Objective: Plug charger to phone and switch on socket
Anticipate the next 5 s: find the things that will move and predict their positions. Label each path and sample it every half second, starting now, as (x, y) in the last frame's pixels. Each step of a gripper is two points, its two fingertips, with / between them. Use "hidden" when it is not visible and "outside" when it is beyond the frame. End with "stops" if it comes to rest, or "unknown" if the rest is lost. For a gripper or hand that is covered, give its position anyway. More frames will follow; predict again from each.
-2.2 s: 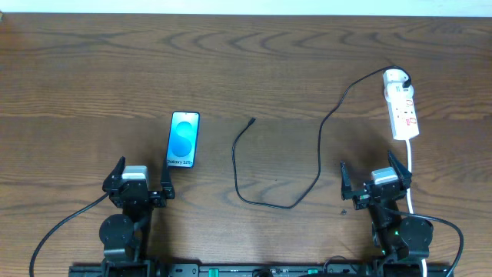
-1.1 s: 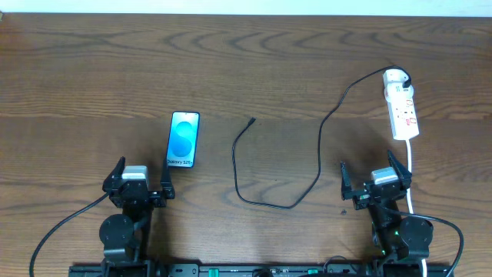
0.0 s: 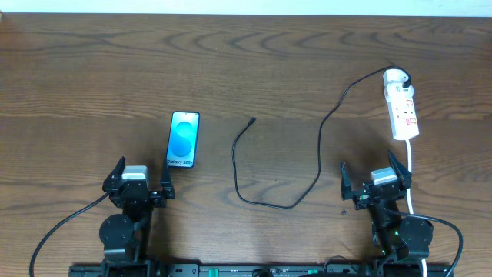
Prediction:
robot's left gripper: (126, 159)/(165, 160) (126, 159)/(165, 159) (126, 149)/(165, 150) (134, 130)/(173, 133) (130, 111)/(170, 111) (141, 109)/(177, 107) (159, 128)/(191, 128) (165, 134)/(196, 134) (168, 131)/(199, 133) (171, 138)/(201, 139) (170, 137)/(200, 138)
robot's right gripper: (342, 164)/(385, 153) (342, 164)/(384, 153) (342, 166)/(383, 155) (349, 153)/(393, 140) (346, 131)/(386, 122) (336, 124)/(372, 117) stops

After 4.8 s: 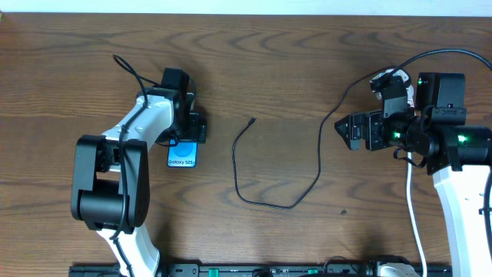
blue Galaxy smartphone: (184, 139) (184, 139) (183, 142) (182, 146) (183, 145) (183, 142) (181, 136) (188, 129) (198, 124) (203, 120) (204, 119)
robot's left gripper: (170, 138)/(200, 139) (170, 138)/(200, 139) (171, 140)/(196, 140) (171, 146)/(196, 146) (171, 143)/(197, 140) (172, 143)/(198, 139) (167, 136)/(190, 122) (179, 133)/(195, 110) (198, 133)/(207, 106) (209, 133)/(212, 103) (210, 133)/(213, 102)

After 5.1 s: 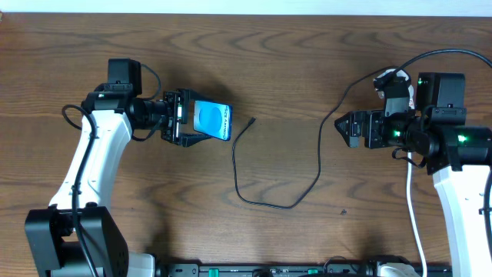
blue Galaxy smartphone: (204, 119) (204, 119) (199, 120) (197, 121) (196, 121) (197, 121) (200, 121) (213, 115) (229, 88) (222, 76) (214, 81)
robot's left gripper: (210, 133)/(213, 102) (210, 133)/(213, 102) (202, 134)/(205, 104) (199, 135)/(203, 105) (198, 135)/(202, 105) (198, 135)/(202, 105) (198, 135)/(202, 105) (198, 133)/(202, 105) (203, 105)/(210, 81) (206, 90)/(212, 71) (203, 84)/(206, 72)
robot's right gripper: (337, 123)/(373, 121) (334, 119)/(368, 115) (285, 107)/(310, 102) (232, 112)/(253, 107) (203, 122)/(221, 118) (201, 124)/(214, 122) (206, 123)/(210, 122) (216, 117)/(216, 117) (239, 84)/(239, 84) (232, 79)/(232, 79) (223, 83)/(223, 83)

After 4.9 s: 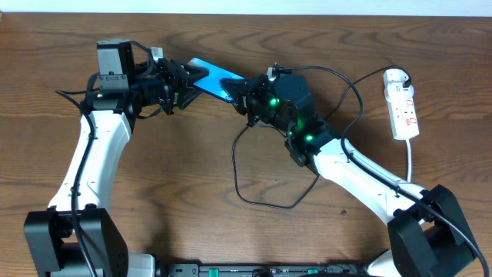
blue Galaxy smartphone: (214, 81) (211, 82) (207, 80) (202, 79) (190, 77) (162, 77) (165, 79) stops
robot's left gripper: (204, 85)/(207, 72) (202, 82)/(204, 72) (201, 74)/(202, 71) (197, 70)/(197, 69) (181, 66)/(181, 65) (158, 66)/(158, 65) (161, 67)/(161, 66) stops
robot's right gripper: (223, 83)/(223, 83) (218, 86)/(218, 86) (217, 85)/(217, 86) (210, 82)/(211, 98) (220, 72)/(232, 92) (247, 106)/(267, 117) (252, 92)/(275, 99) (248, 114)/(255, 117) (240, 124)/(250, 129) (234, 126)/(244, 130) (241, 127)/(242, 127)

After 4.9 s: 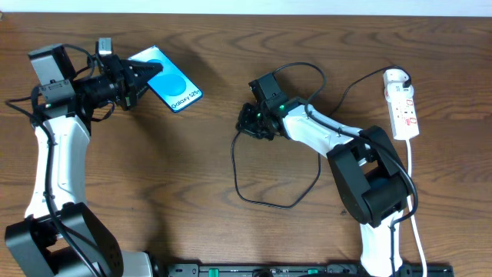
blue Galaxy smartphone: (165, 79) (166, 80) (167, 81) (173, 83) (176, 82) (170, 77) (168, 76) (173, 76) stops
black charger cable: (319, 163) (320, 161) (322, 161) (323, 162) (310, 158) (301, 160) stops
robot's left gripper: (161, 68)/(161, 67) (162, 69)/(162, 67) (162, 69)/(162, 68) (169, 71)/(169, 70) (175, 71)/(175, 70) (168, 62)/(168, 61) (166, 63)/(166, 62) (173, 63)/(173, 62) stops
robot's right gripper: (239, 126)/(242, 128) (237, 103)/(237, 103) (257, 106)/(257, 106) (253, 121)/(253, 121) (225, 129)/(225, 129) (207, 134)/(207, 134) (209, 134)/(209, 134) (207, 130)/(207, 130) (204, 134)/(204, 134) stops

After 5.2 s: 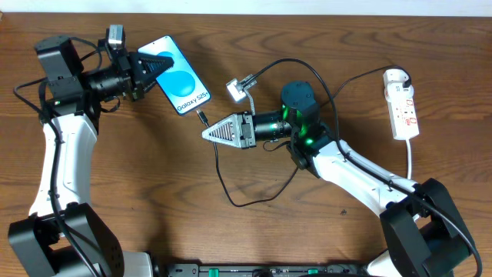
blue Galaxy smartphone: (175, 75) (176, 76) (178, 76) (179, 76) (179, 76) (180, 76) (184, 77) (189, 78) (192, 78) (187, 80) (178, 78)
robot's left gripper: (173, 62)/(173, 61) (173, 62)/(173, 62) (177, 63)/(177, 62) (178, 63)/(178, 62) (178, 63)/(178, 63) (179, 63)/(179, 63) (182, 64)/(182, 63) (191, 65)/(191, 65) (193, 65)/(193, 65) (186, 66)/(186, 66) (177, 66)/(177, 65)
robot's right gripper: (204, 135)/(204, 135) (205, 134)/(205, 134) (205, 134)/(205, 134) (205, 134)/(205, 134) (205, 135)/(205, 135) (205, 134)/(205, 134) (209, 131)/(209, 131) (211, 132)/(211, 132) (214, 131)/(214, 131) (217, 134)/(219, 134) (245, 115)/(246, 115)

